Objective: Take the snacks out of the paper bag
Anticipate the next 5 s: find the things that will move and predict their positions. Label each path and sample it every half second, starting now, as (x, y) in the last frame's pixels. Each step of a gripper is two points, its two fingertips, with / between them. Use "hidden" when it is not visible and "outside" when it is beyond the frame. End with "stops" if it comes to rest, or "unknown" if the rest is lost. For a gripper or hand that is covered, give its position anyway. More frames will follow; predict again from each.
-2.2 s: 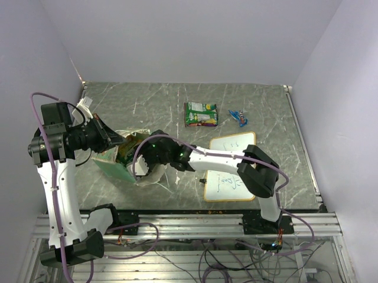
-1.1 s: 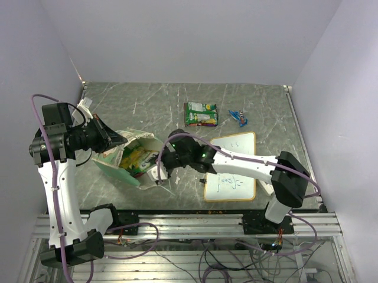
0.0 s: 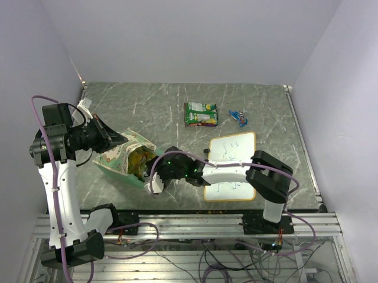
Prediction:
green snack packet: (139, 164) (139, 164) (151, 161) (190, 109) (205, 94) (202, 98) (201, 109) (202, 112) stops
robot's right gripper: (151, 173)/(146, 164) (147, 166)/(146, 165) (157, 170)/(156, 169) (199, 115)/(200, 114) (210, 88)/(211, 88) (198, 93)/(198, 93) (206, 105)/(207, 105) (212, 110)/(212, 110) (210, 112)/(210, 112) (224, 103)/(234, 107) (175, 150)/(178, 134)

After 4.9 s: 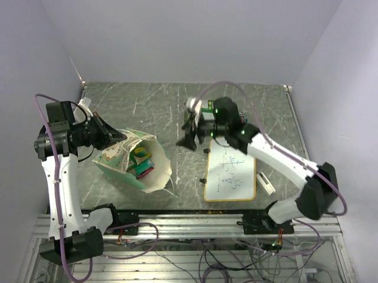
green and yellow snack packet: (138, 157) (138, 157) (138, 157) (135, 157) (132, 158) (129, 159) (129, 159) (132, 162) (143, 168) (181, 141) (208, 115)
robot's left gripper: (126, 136)/(126, 136) (127, 139)/(127, 139) (127, 142)/(127, 142) (128, 142)/(128, 142) (130, 143)/(130, 143) (131, 148)/(131, 148) (130, 148)/(130, 148) (128, 138)/(128, 138) (125, 133)/(125, 133) (117, 134)/(117, 134) (118, 137)/(118, 137)
robot's right gripper: (177, 142)/(182, 128) (155, 174)/(149, 162) (146, 167)/(142, 159) (145, 167)/(140, 159) (138, 163)/(133, 154) (131, 158)/(129, 153) (133, 155)/(133, 155) (142, 162)/(142, 161) (150, 165)/(150, 164) (182, 142)/(182, 141) (211, 110)/(212, 110)

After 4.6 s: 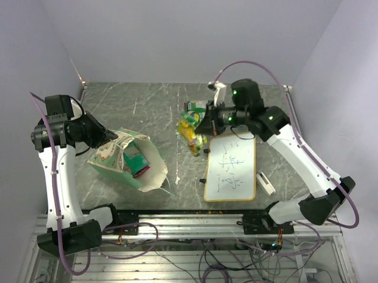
green and yellow snack packet: (192, 133) (212, 112) (221, 109) (208, 112) (205, 110) stops
robot's left gripper: (117, 135)/(117, 135) (118, 137)/(118, 137) (119, 137)/(119, 137) (119, 138)/(119, 138) (119, 140)/(119, 140) (118, 142)/(118, 142) (118, 143)/(118, 143) (120, 141)/(120, 141) (126, 141)/(126, 141) (133, 148)/(133, 148) (133, 155)/(133, 155)
robot's right gripper: (195, 132)/(195, 132) (214, 106)/(215, 106) (221, 97)/(221, 97) (208, 103)/(209, 103) (199, 107)/(200, 107) (194, 110)/(195, 109) (191, 111)/(193, 110) (181, 106)/(196, 104) (187, 113)/(204, 108) (176, 175)/(177, 158) (154, 181)/(151, 171)

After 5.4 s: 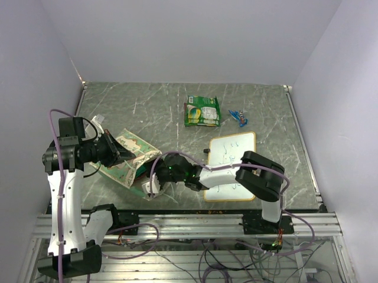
green and yellow snack packet: (203, 110) (203, 110) (203, 110) (203, 110) (203, 110) (203, 110) (203, 110) (203, 110) (207, 110) (210, 110) (216, 110)
teal snack packet: (138, 168) (136, 168) (134, 169) (133, 169) (139, 176) (166, 156) (201, 112) (205, 101) (205, 102) (204, 105) (211, 107)
pink and purple snack packet: (138, 171) (137, 171) (135, 170) (133, 170) (132, 168) stops
robot's left gripper: (135, 155)/(135, 155) (137, 156)/(137, 156) (137, 158)/(137, 158) (136, 160)/(136, 160) (132, 152)/(132, 152) (130, 139)/(130, 139) (130, 136)/(130, 136) (130, 137)/(130, 137) (130, 137)/(130, 137) (131, 140)/(131, 140) (131, 142)/(131, 142)
robot's right gripper: (146, 174)/(143, 166) (142, 174)/(138, 166) (137, 171)/(132, 162) (132, 165)/(131, 164) (144, 172)/(143, 171) (172, 167)/(172, 166) (211, 101)/(212, 101) (215, 90)/(216, 90) (200, 100)/(201, 99) (196, 103)/(197, 102) (189, 110)/(192, 108)

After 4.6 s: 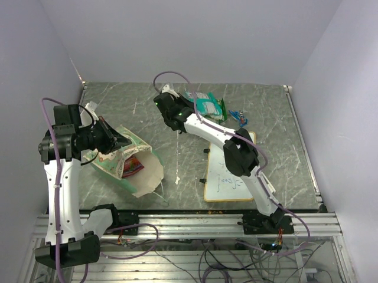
green paper bag: (126, 162) (127, 162) (127, 162) (128, 162) (128, 163) (127, 163) (125, 163) (124, 160) (131, 166) (139, 170) (141, 168)
green and yellow snack packet: (211, 110) (218, 111) (224, 111) (227, 111) stops
teal snack packet: (204, 105) (212, 107) (220, 109) (223, 110) stops
pink and purple snack packet: (131, 166) (131, 166) (132, 166) (132, 167) (133, 167) (132, 168) (131, 168) (129, 166) (133, 170) (140, 173) (145, 172)
small blue candy packet: (239, 118) (241, 118) (243, 119) (248, 119) stops
robot's left gripper: (131, 141)/(131, 141) (131, 143)/(131, 143) (132, 144)/(132, 144) (133, 143)/(133, 143) (134, 149)/(134, 149) (135, 156)/(135, 156) (136, 155)/(136, 155) (136, 152)/(136, 152) (134, 148)/(134, 148) (134, 140)/(134, 140) (134, 138)/(134, 138)
robot's right gripper: (194, 105)/(195, 104) (187, 112)/(192, 107) (177, 117)/(194, 105) (180, 149)/(191, 132) (155, 191)/(150, 175) (145, 186)/(140, 174) (137, 179)/(133, 168) (130, 170)/(129, 166) (137, 166)/(137, 165) (152, 170)/(152, 169) (154, 167)/(154, 166)

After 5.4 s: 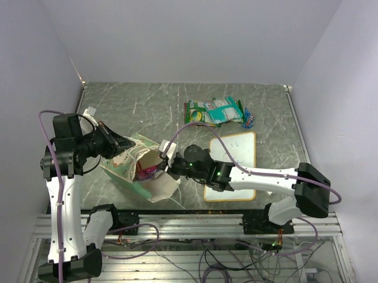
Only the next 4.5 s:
green paper bag: (141, 168) (144, 173) (141, 171) (137, 168) (134, 168) stops
pink and purple snack packet: (147, 172) (151, 173) (167, 174) (189, 136) (208, 89) hidden (229, 98) (222, 102) (214, 104) (210, 104)
robot's left gripper: (134, 143)/(134, 143) (134, 171)/(134, 171) (131, 170)/(131, 170) (129, 153)/(129, 153) (131, 150)/(131, 150) (134, 152)/(134, 152) (134, 149)/(134, 149) (134, 149)/(134, 149) (134, 150)/(134, 150) (134, 152)/(134, 152)
robot's right gripper: (157, 166)/(158, 165) (161, 166)/(161, 165) (179, 166)/(179, 165) (209, 124)/(210, 123) (221, 87)/(222, 87) (229, 90)/(230, 90) (232, 89)/(233, 89) (225, 95)/(226, 95) (212, 102)/(213, 101) (198, 107)/(203, 105)

